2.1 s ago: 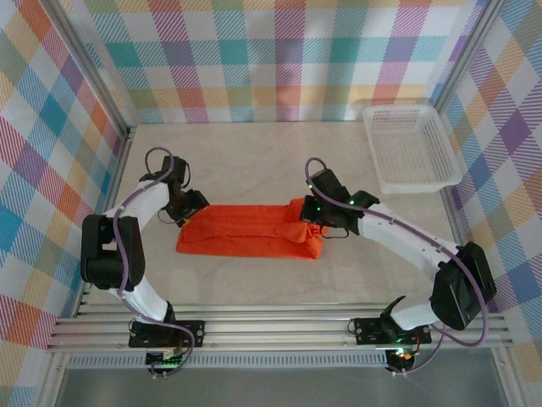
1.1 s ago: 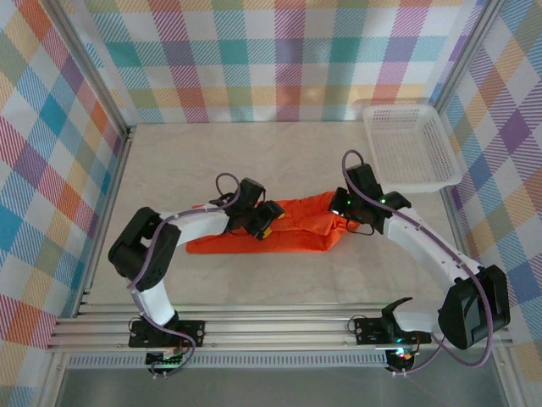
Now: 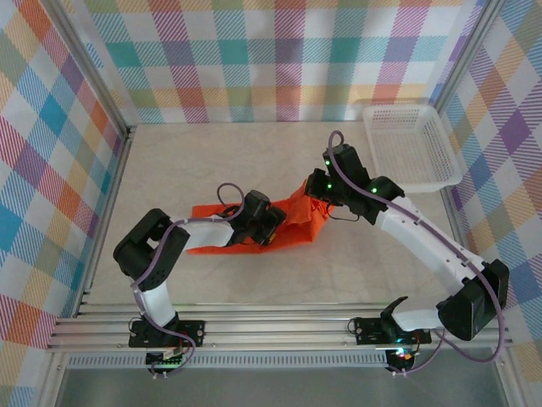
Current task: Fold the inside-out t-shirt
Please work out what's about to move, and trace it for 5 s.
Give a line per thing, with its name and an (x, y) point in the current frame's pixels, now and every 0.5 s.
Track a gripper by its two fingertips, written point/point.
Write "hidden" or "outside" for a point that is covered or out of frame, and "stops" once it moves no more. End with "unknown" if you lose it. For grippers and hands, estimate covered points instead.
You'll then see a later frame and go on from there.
orange t-shirt: (263, 223) (265, 224) (265, 226) (265, 226) (259, 227) (241, 227) (222, 230) (218, 229) (219, 229) (218, 229) (228, 226)
robot's left gripper: (274, 234)/(284, 220) (262, 232)/(273, 218) (273, 242)/(283, 228) (282, 246)/(291, 232) (260, 232)/(271, 218) (182, 222)/(191, 206) (175, 236)/(182, 220) (171, 236)/(179, 220) (170, 235)/(179, 220) (153, 220)/(168, 200) (199, 234)/(214, 220)
robot's right gripper: (310, 183)/(310, 183) (315, 186)/(315, 186) (316, 188)/(316, 188) (316, 188)/(316, 188) (311, 189)/(311, 189) (262, 178)/(262, 178) (178, 207)/(188, 206) (210, 209)/(225, 207) (258, 235)/(260, 235) (253, 216)/(258, 215) (252, 219)/(254, 219)

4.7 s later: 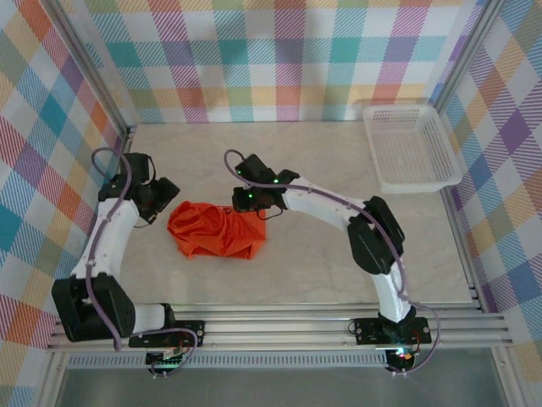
orange t-shirt: (217, 229) (235, 224) (254, 218) (261, 217) (263, 214) (264, 212) (264, 213) (265, 213) (265, 213) (276, 221) (282, 226)
robot's left gripper: (158, 211)/(173, 194) (210, 241)/(226, 229) (240, 199)/(258, 194) (239, 199)/(254, 195) (247, 193)/(247, 193) (225, 186)/(238, 181) (225, 208)/(237, 203) (246, 238)/(256, 234) (248, 239)/(252, 237) (235, 252)/(238, 251) (237, 244)/(250, 237)
robot's right gripper: (238, 204)/(242, 203) (265, 227)/(268, 227) (286, 238)/(292, 239) (282, 224)/(288, 225) (278, 248)/(282, 249) (277, 247)/(283, 248) (292, 209)/(303, 212) (285, 222)/(295, 224) (283, 232)/(290, 233) (303, 243)/(303, 243) (299, 241)/(311, 244)

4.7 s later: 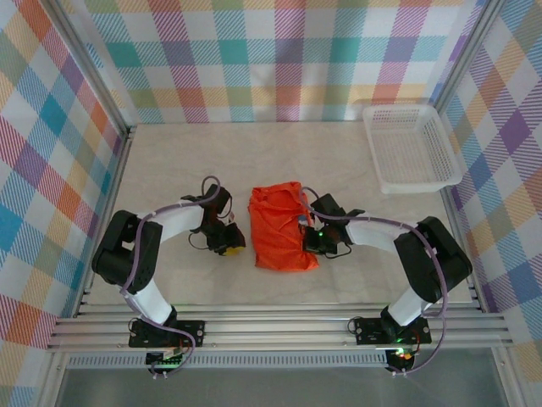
robot's left gripper: (235, 252)/(242, 249) (247, 215)/(258, 210) (257, 199)/(268, 194) (255, 188)/(255, 188) (238, 193)/(252, 188) (262, 222)/(273, 217) (266, 258)/(275, 253) (250, 251)/(263, 245) (239, 212)/(254, 204) (247, 211)/(260, 202) (251, 209)/(259, 203)
robot's right gripper: (305, 249)/(305, 249) (300, 218)/(311, 221) (297, 202)/(303, 204) (299, 187)/(299, 187) (299, 187)/(314, 193) (303, 229)/(306, 230) (304, 245)/(305, 245) (304, 245)/(308, 247) (292, 198)/(312, 203) (284, 191)/(298, 195) (284, 190)/(295, 193)

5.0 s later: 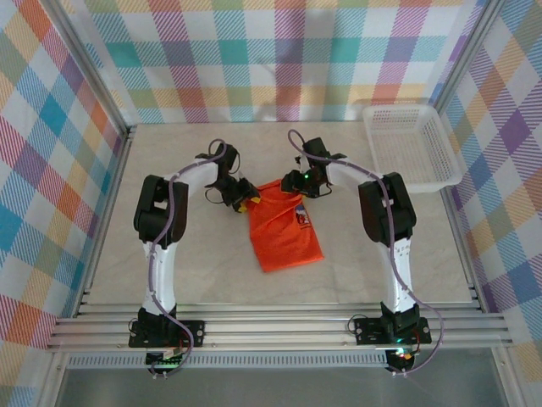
orange t-shirt: (283, 225) (283, 216) (284, 129) (291, 215) (294, 201) (295, 193) (294, 194) (295, 194) (295, 199) (290, 206) (290, 205)
robot's left gripper: (251, 209)/(259, 203) (271, 192)/(272, 191) (267, 115)/(267, 115) (271, 222)/(271, 222) (280, 190)/(281, 190) (287, 183)/(287, 183) (270, 180)/(287, 176) (277, 173)/(289, 167) (277, 198)/(287, 191) (267, 198)/(281, 193) (263, 198)/(275, 193)
robot's right gripper: (284, 190)/(296, 193) (291, 188)/(291, 189) (298, 118)/(298, 119) (305, 223)/(306, 223) (310, 195)/(311, 195) (318, 194)/(319, 194) (318, 187)/(329, 192) (307, 197)/(308, 198) (309, 211)/(309, 211) (312, 201)/(321, 206) (311, 192)/(311, 192)

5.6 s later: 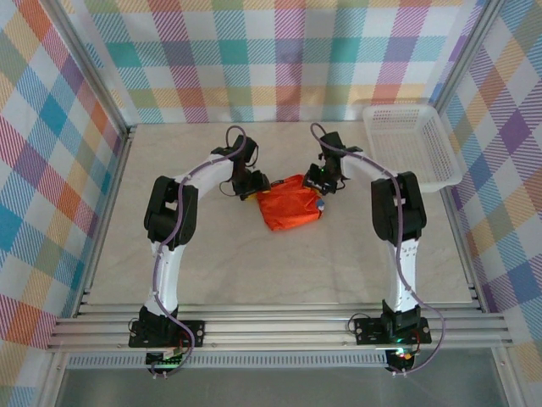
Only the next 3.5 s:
orange t-shirt: (289, 203) (288, 203) (267, 202) (235, 183) (223, 169) stops
robot's left gripper: (254, 196)/(265, 191) (221, 179)/(240, 170) (213, 200)/(231, 191) (203, 204)/(221, 192) (180, 193)/(207, 178) (167, 205)/(197, 200) (171, 205)/(200, 203) (168, 203)/(197, 200)
robot's right gripper: (306, 186)/(312, 189) (293, 178)/(311, 183) (261, 201)/(275, 207) (215, 163)/(224, 171) (223, 151)/(244, 163) (331, 170)/(361, 169) (371, 201)/(400, 203) (360, 199)/(388, 200)

